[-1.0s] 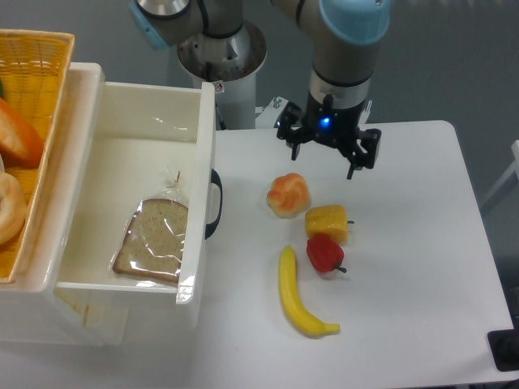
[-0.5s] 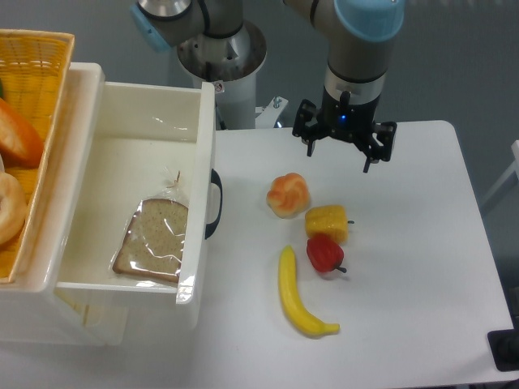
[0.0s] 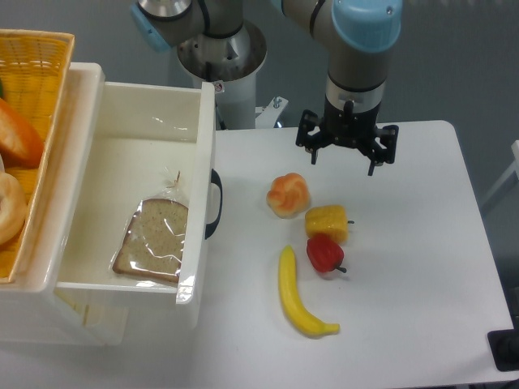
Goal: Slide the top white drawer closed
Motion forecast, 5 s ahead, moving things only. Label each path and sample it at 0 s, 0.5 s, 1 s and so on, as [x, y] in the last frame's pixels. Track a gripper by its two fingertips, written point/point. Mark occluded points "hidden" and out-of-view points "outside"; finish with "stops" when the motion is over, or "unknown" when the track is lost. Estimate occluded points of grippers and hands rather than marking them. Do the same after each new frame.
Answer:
white drawer with black handle: [135, 199] [135, 199] [135, 199] [135, 199] [135, 199] [135, 199] [135, 199] [132, 199] [121, 199] [106, 198] [91, 196]
bagged bread slice: [152, 237] [152, 237] [152, 237] [152, 237] [152, 237] [152, 237] [152, 237] [149, 237] [138, 237] [123, 236] [109, 235]
robot gripper: [313, 165]/[370, 176] [301, 181]/[357, 185] [266, 208]/[319, 214] [250, 222]/[300, 230] [245, 229]/[293, 237] [239, 228]/[286, 237] [232, 227]/[279, 237] [225, 227]/[271, 237] [215, 227]/[262, 238] [201, 225]/[249, 238] [188, 222]/[236, 237]

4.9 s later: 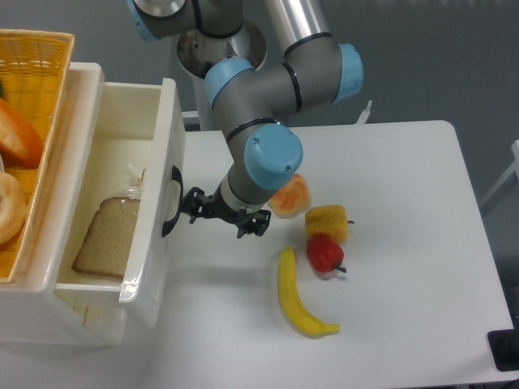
white drawer with black handle: [95, 197] [77, 194] [62, 193] [50, 192] [41, 192] [38, 193] [36, 193] [41, 193] [54, 194] [67, 195] [75, 195]
bagged bread slice: [113, 235] [96, 233] [82, 232] hidden hidden hidden hidden hidden hidden hidden [95, 234]
robot gripper: [191, 223]/[239, 237] [176, 220]/[224, 237] [161, 218]/[209, 236] [150, 216]/[198, 235] [142, 215]/[190, 235] [139, 215]/[187, 235] [143, 217]/[191, 237] [195, 205]/[245, 225] [254, 163]/[302, 184] [312, 120]/[360, 143] [350, 92]/[398, 116]

